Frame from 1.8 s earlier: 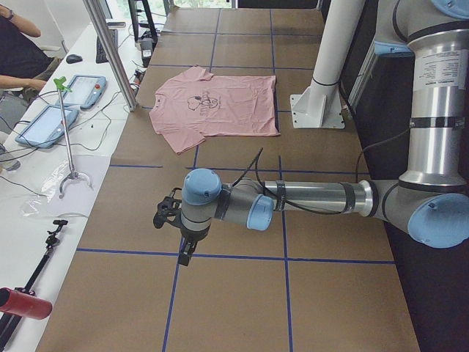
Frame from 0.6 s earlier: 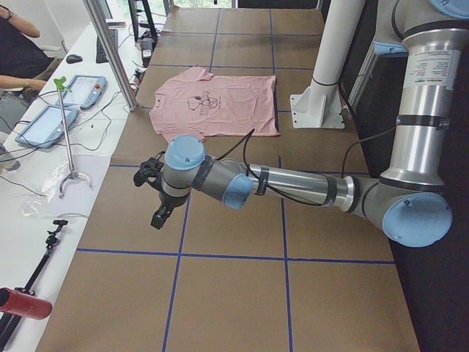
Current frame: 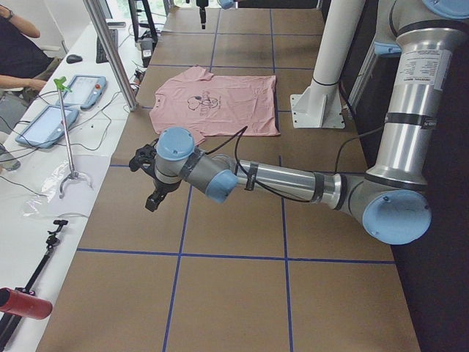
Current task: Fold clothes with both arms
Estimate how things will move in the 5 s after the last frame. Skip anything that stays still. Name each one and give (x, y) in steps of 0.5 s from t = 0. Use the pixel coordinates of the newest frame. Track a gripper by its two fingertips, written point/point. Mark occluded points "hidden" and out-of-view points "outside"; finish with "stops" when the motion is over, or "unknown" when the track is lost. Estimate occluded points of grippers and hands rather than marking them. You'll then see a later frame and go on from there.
robot's left gripper: (154, 207)/(171, 187) (153, 197)/(168, 177) (151, 189)/(164, 168) (150, 187)/(164, 167) (150, 188)/(164, 168) (150, 188)/(164, 168) (150, 188)/(164, 168) (151, 189)/(164, 168) (151, 189)/(165, 169) (152, 188)/(165, 168) (156, 175)/(166, 157)
robot's right gripper: (203, 32)/(202, 27) (197, 55)/(196, 48) (197, 65)/(197, 58) (198, 69)/(198, 62) (198, 71)/(198, 64) (197, 70)/(197, 65) (195, 68)/(195, 68) (191, 68)/(191, 68) (190, 78)/(190, 78) (187, 82)/(186, 79) (188, 81)/(190, 75)

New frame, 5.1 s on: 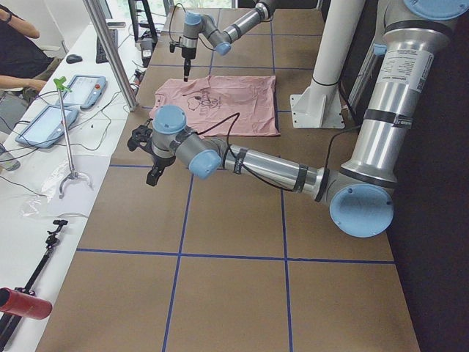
robot's left gripper: (158, 170)/(167, 152) (175, 147)/(176, 131) (176, 152)/(175, 137) (177, 156)/(177, 142) (178, 156)/(178, 144) (178, 154)/(178, 146) (176, 146)/(176, 146) (175, 125)/(175, 124) (179, 113)/(179, 113) (182, 112)/(181, 110) (189, 113)/(189, 101)
robot's right gripper: (190, 80)/(192, 73) (199, 59)/(202, 52) (198, 46)/(201, 40) (198, 44)/(200, 38) (198, 44)/(200, 38) (198, 44)/(201, 38) (198, 44)/(201, 38) (198, 45)/(201, 38) (198, 45)/(201, 39) (198, 45)/(201, 39) (203, 45)/(206, 39)

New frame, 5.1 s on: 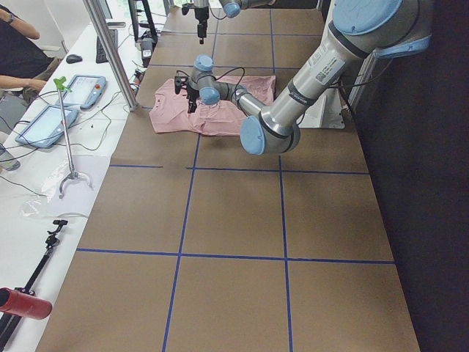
robot's left gripper: (192, 114)/(192, 101) (209, 121)/(210, 105) (219, 126)/(220, 109) (219, 125)/(220, 108) (219, 124)/(220, 107) (219, 123)/(220, 107) (219, 123)/(220, 107) (219, 124)/(220, 108) (239, 129)/(236, 114) (271, 136)/(265, 124) (277, 139)/(271, 128)
robot's right gripper: (206, 45)/(208, 39) (234, 52)/(237, 46) (257, 70)/(259, 64) (266, 78)/(268, 71) (270, 82)/(271, 75) (271, 83)/(273, 75) (272, 82)/(273, 78) (273, 80)/(273, 80) (272, 78)/(272, 78) stops

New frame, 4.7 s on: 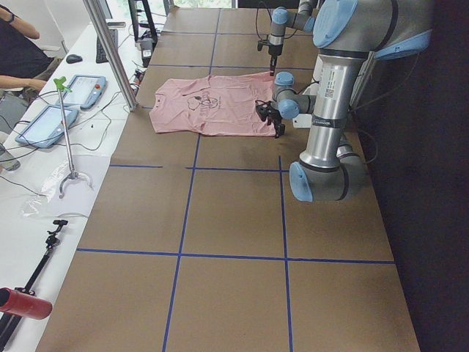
pink T-shirt: (215, 106) (215, 105) (215, 105) (216, 105) (220, 104) (224, 104) (226, 106) (226, 108) (220, 109) (214, 109) (208, 109)
robot's left gripper: (276, 138)/(269, 126) (278, 140)/(271, 129) (277, 139)/(271, 130) (274, 134)/(274, 133) (275, 128)/(275, 128) (283, 120)/(283, 120) (295, 114)/(295, 113) (280, 113)/(280, 113) (248, 119)/(248, 119) (208, 123)/(208, 123) (190, 133)/(190, 133)
robot's right gripper: (272, 77)/(272, 77) (271, 76)/(271, 76) (271, 76)/(271, 76) (271, 76)/(271, 76) (272, 74)/(272, 74) (280, 70)/(280, 69) (291, 63)/(291, 63) (275, 61)/(275, 61) (239, 62)/(239, 62) (210, 65)/(210, 65) (196, 69)/(196, 68)

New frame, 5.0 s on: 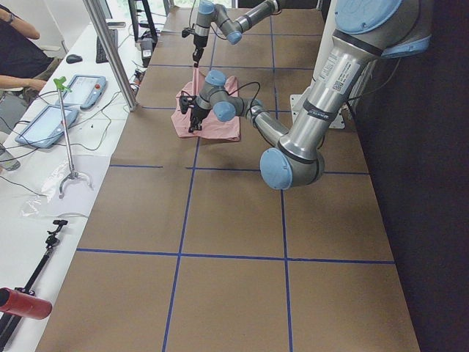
pink T-shirt: (208, 109) (207, 109) (207, 109) (206, 109) (206, 110) (206, 110) (206, 110) (206, 110) (206, 110) (209, 109) (222, 104)
robot's left gripper: (190, 133)/(190, 132) (185, 136)/(185, 136) (182, 134)/(182, 133) (182, 131)/(182, 131) (183, 135)/(182, 128) (185, 135)/(182, 122) (185, 132)/(182, 118) stops
robot's right gripper: (196, 68)/(196, 68) (192, 71)/(192, 71) (189, 73)/(189, 72) (189, 73)/(189, 73) (190, 75)/(192, 73) (201, 72)/(205, 67) (224, 76)/(227, 71) (227, 85)/(230, 78) (227, 85)/(230, 80) (229, 82)/(229, 82) (243, 75)/(244, 75)

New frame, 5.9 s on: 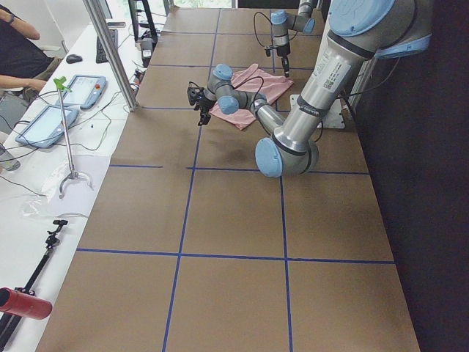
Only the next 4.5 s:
pink T-shirt: (246, 96) (246, 96) (246, 96) (246, 97) (245, 97) (243, 98) (241, 99) (232, 102) (224, 106) (219, 109)
robot's left gripper: (199, 126)/(196, 112) (221, 124)/(218, 111) (238, 127)/(232, 115) (242, 131)/(236, 120) (240, 130)/(237, 124) (237, 126)/(237, 125) (225, 127)/(225, 126) (202, 125)/(202, 125) (182, 119)/(181, 118) (171, 114)/(171, 113)
robot's right gripper: (287, 78)/(287, 77) (277, 77)/(276, 73) (265, 72)/(264, 70) (262, 72)/(262, 69) (262, 71)/(261, 69) (262, 71)/(261, 69) (262, 71)/(261, 69) (259, 69)/(258, 66) stops

